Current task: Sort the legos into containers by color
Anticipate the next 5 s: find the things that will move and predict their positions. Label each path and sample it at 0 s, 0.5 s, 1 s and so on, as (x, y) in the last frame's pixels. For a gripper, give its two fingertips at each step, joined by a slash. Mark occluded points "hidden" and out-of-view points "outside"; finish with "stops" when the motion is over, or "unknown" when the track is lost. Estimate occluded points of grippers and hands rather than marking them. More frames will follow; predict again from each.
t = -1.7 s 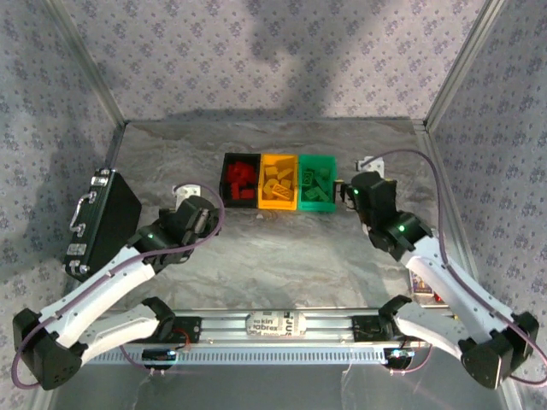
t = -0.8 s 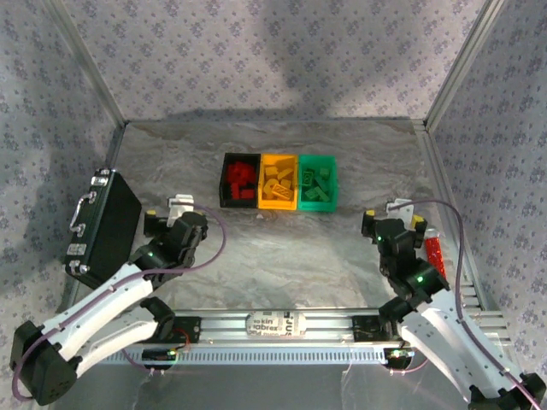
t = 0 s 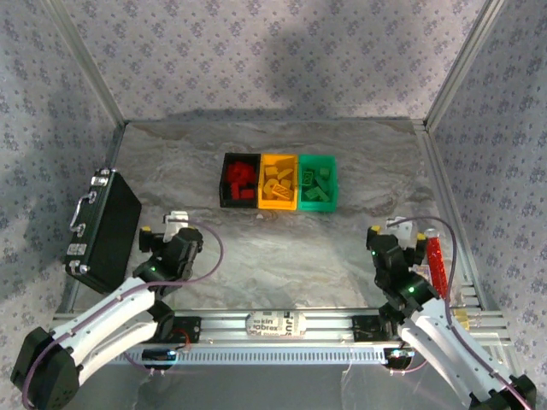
robot's left gripper: (149, 229)/(182, 228) (148, 229)/(182, 227) (145, 228)/(178, 224) (141, 229)/(175, 223) (140, 226)/(173, 219) (141, 224)/(174, 217) (143, 221)/(175, 215) (141, 218)/(174, 211) (144, 215)/(175, 208) (143, 213)/(175, 206) (145, 206)/(176, 199)
robot's right gripper: (381, 228)/(415, 235) (383, 226)/(417, 235) (384, 228)/(417, 237) (383, 226)/(416, 235) (381, 222)/(414, 231) (381, 220)/(414, 228) (380, 217)/(412, 225) (378, 215)/(410, 222) (377, 213)/(409, 219) (379, 209)/(411, 217) (376, 203)/(407, 209)

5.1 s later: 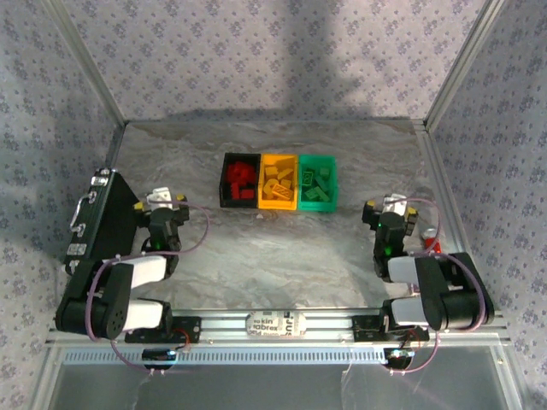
robot's left gripper: (143, 204)/(174, 197) (146, 203)/(177, 198) (152, 198)/(182, 195) (150, 198)/(179, 194) (157, 198)/(186, 196) stops
robot's right gripper: (375, 202)/(406, 209) (370, 197)/(400, 201) (371, 193)/(400, 196) (369, 194)/(399, 197) (363, 196)/(392, 196) stops

